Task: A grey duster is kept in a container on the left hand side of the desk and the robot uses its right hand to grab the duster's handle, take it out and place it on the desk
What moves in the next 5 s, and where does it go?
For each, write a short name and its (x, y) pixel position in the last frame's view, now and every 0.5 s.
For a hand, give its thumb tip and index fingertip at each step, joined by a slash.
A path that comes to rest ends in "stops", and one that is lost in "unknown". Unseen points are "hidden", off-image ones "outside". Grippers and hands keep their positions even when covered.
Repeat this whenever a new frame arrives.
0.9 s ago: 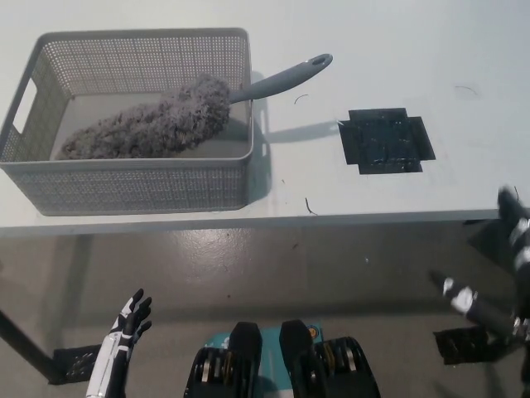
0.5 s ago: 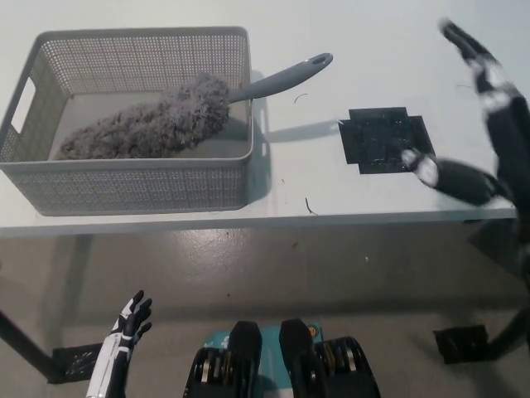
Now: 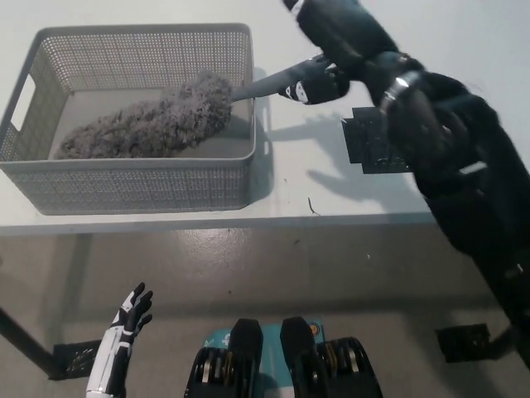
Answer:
grey fluffy duster: (176, 115) (176, 115) (176, 115) (176, 115) (176, 115) (173, 109) (159, 84) (176, 43) (291, 10) hidden (475, 27)
left robot hand: (136, 308)/(143, 284) (132, 301)/(140, 274) (136, 300)/(144, 272) (139, 297)/(147, 267) (143, 295)/(151, 262) (149, 296)/(157, 263) (152, 298)/(160, 265) (152, 298)/(161, 265) (155, 302)/(162, 269) (157, 295)/(162, 262) (154, 295)/(158, 261)
right robot hand: (279, 93)/(269, 0) (301, 96)/(276, 12) (286, 76)/(263, 0) (269, 86)/(243, 4) (269, 99)/(245, 23) (279, 117)/(262, 62) (287, 126)/(281, 112) (292, 119)/(281, 99) (302, 109)/(297, 97) (424, 38)/(427, 28) (493, 74)/(492, 57)

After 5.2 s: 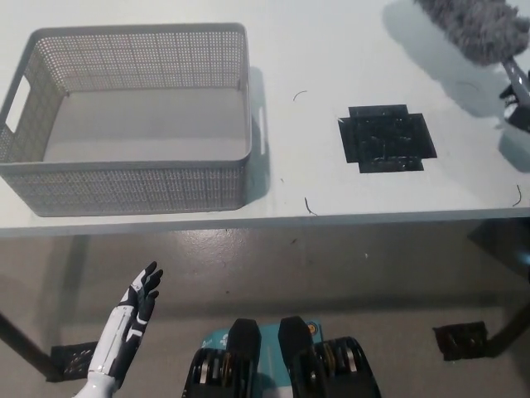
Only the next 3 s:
grey fluffy duster: (475, 27) (444, 69) (439, 95) stops
right robot hand: (507, 116)/(501, 95) (503, 134)/(502, 92) (501, 142)/(508, 65) (470, 116)/(493, 15) (397, 250)/(427, 139) (363, 367)/(407, 267) (385, 359)/(432, 279)

